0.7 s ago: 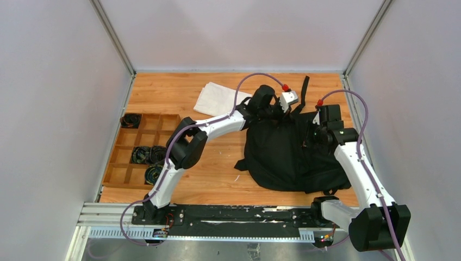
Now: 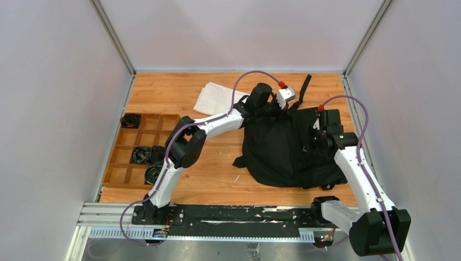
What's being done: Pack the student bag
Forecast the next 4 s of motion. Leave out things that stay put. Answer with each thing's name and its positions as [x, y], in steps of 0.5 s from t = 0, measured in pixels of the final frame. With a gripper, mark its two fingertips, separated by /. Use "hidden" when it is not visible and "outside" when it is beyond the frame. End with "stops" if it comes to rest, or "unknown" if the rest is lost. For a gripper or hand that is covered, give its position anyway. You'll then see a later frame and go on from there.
black backpack: [290, 148] [289, 147] [286, 144] [284, 142] [284, 142] [284, 142] [286, 142] [300, 142] [273, 153]
robot's left gripper: [289, 117]/[289, 117] [288, 116]/[288, 116] [284, 112]/[284, 112] [280, 112]/[280, 112] [246, 84]/[262, 94] [225, 115]/[244, 118] [238, 135]/[246, 136] [298, 117]/[298, 118] [253, 116]/[260, 120]
robot's right gripper: [303, 149]/[303, 149] [304, 157]/[304, 157] [304, 159]/[304, 159] [304, 160]/[304, 160] [301, 158]/[319, 167] [303, 149]/[321, 157] [301, 147]/[319, 156] [331, 132]/[350, 143] [335, 137]/[355, 148]

